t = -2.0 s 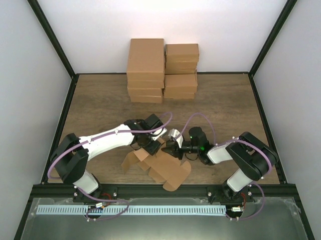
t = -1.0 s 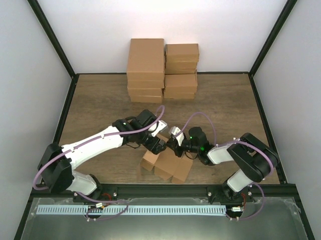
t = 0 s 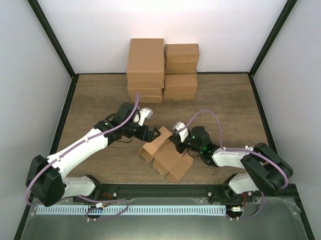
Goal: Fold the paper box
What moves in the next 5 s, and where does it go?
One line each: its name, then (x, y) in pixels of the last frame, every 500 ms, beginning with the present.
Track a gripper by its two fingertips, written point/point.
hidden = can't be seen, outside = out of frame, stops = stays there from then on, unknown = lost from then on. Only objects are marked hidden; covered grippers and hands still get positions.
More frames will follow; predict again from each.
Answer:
brown cardboard box blank: (166, 154) (168, 151) (167, 148) (167, 148) (167, 149) (167, 149) (167, 148) (167, 146) (166, 141) (165, 139) (165, 135)
robot's left gripper: (148, 129)/(160, 134) (140, 123)/(154, 125) (140, 122)/(155, 124) (139, 120)/(154, 122) (145, 125)/(158, 127) (151, 127)/(162, 128) (158, 126)/(167, 127) (159, 127)/(167, 128) (142, 110)/(155, 114) (128, 119)/(141, 122) (130, 130)/(141, 129)
robot's right gripper: (168, 137)/(168, 136) (175, 135)/(175, 135) (174, 134)/(175, 133) (175, 133)/(176, 133) (173, 135)/(174, 134) (170, 132)/(175, 129) (166, 127)/(170, 124) (166, 123)/(167, 122) (172, 118)/(172, 118) (179, 118)/(179, 118) (181, 119)/(182, 119)

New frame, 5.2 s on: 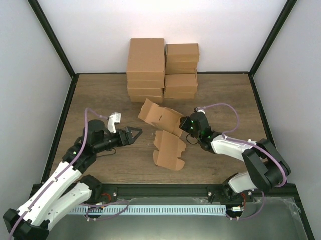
brown cardboard box blank: (165, 134) (165, 133) (164, 132) (162, 130) (160, 129) (151, 133) (150, 135) (152, 136) (155, 140) (157, 142) (158, 144)
robot's left gripper: (132, 133)/(143, 131) (143, 140)/(153, 138) (154, 141)/(163, 141) (159, 141)/(159, 141) (152, 136)/(152, 136) (144, 137)/(145, 138) (142, 140)/(142, 140) (144, 140)/(144, 141) (147, 145)/(147, 145) (148, 148)/(149, 148) (150, 150)/(150, 151)
robot's right gripper: (181, 119)/(182, 119) (182, 119)/(182, 119) (183, 119)/(183, 119) (178, 123)/(180, 124) (169, 132)/(180, 136) (168, 143)/(179, 145) (178, 135)/(188, 137) (176, 129)/(183, 131) (174, 127)/(181, 128) (176, 126)/(183, 127) (173, 123)/(178, 123)

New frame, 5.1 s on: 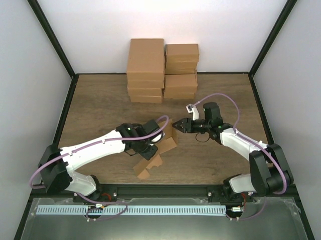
robot's left gripper: (150, 151)/(150, 151) (148, 147)/(154, 153) (142, 127)/(155, 131) (140, 137)/(151, 136) (146, 137)/(155, 136) (146, 137)/(156, 138) (146, 139)/(156, 139) (149, 139)/(158, 139) (151, 140)/(157, 139) (149, 137)/(157, 137) (148, 137)/(156, 137)
robot's right gripper: (173, 125)/(178, 125) (172, 129)/(177, 129) (171, 129)/(177, 128) (171, 129)/(176, 128) (170, 129)/(176, 128) (170, 129)/(176, 129) (170, 129)/(175, 129) (170, 129)/(175, 129) (170, 130)/(175, 130) (170, 131)/(177, 131) (173, 129)/(180, 130)

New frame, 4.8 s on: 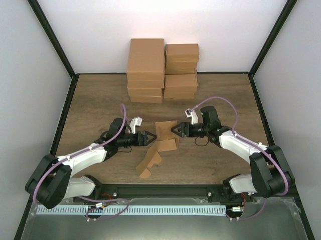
robot's left gripper: (148, 137)/(156, 137) (148, 137)/(157, 137) (151, 136)/(159, 136) (154, 136)/(162, 135) stops
robot's right gripper: (171, 130)/(179, 130) (174, 129)/(181, 129) (173, 130)/(179, 131) (172, 131)/(179, 132) (174, 129)/(183, 128) (180, 125)/(188, 124) (177, 133)/(182, 133) (177, 135)/(180, 135) (177, 134)/(181, 134) (178, 132)/(182, 132) (182, 123)/(188, 122)

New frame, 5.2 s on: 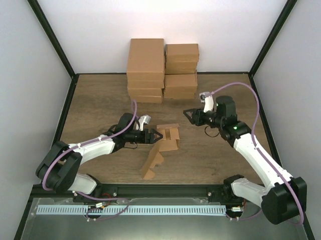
robot's left gripper: (154, 136)/(163, 136) (154, 136)/(163, 137) (154, 137)/(163, 137) (151, 135)/(162, 136) (147, 136)/(158, 141) (148, 140)/(159, 146) (146, 145)/(156, 150) (147, 147)/(153, 150) (149, 148)/(150, 148) stops
robot's right gripper: (184, 112)/(191, 110) (171, 96)/(178, 93) (160, 110)/(166, 105) (163, 115)/(169, 111) (163, 115)/(169, 111) (163, 118)/(169, 113) (164, 117)/(170, 113) (165, 120)/(171, 115) (166, 121)/(172, 116) (163, 127)/(169, 122) (166, 132)/(171, 124)

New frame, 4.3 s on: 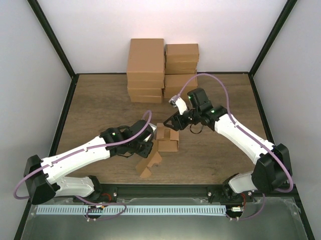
brown cardboard box blank: (161, 146) (162, 148) (163, 149) (163, 149) (163, 149) (163, 148) (164, 147) (164, 145) (163, 141) (162, 136) (165, 135)
robot's left gripper: (149, 147)/(149, 147) (149, 146)/(149, 146) (150, 146)/(150, 146) (151, 146)/(151, 146) (152, 146)/(153, 146) (153, 146)/(153, 146) (153, 147)/(153, 147) (154, 146)/(154, 146) (153, 139)/(158, 142) (141, 122)/(154, 128) (138, 122)/(153, 127)
robot's right gripper: (164, 124)/(170, 119) (166, 134)/(171, 126) (165, 135)/(169, 126) (165, 142)/(170, 133) (167, 143)/(172, 134) (166, 145)/(170, 136) (166, 143)/(171, 135) (165, 139)/(169, 133) (166, 133)/(167, 131) (170, 130)/(170, 129) (176, 139)/(176, 139)

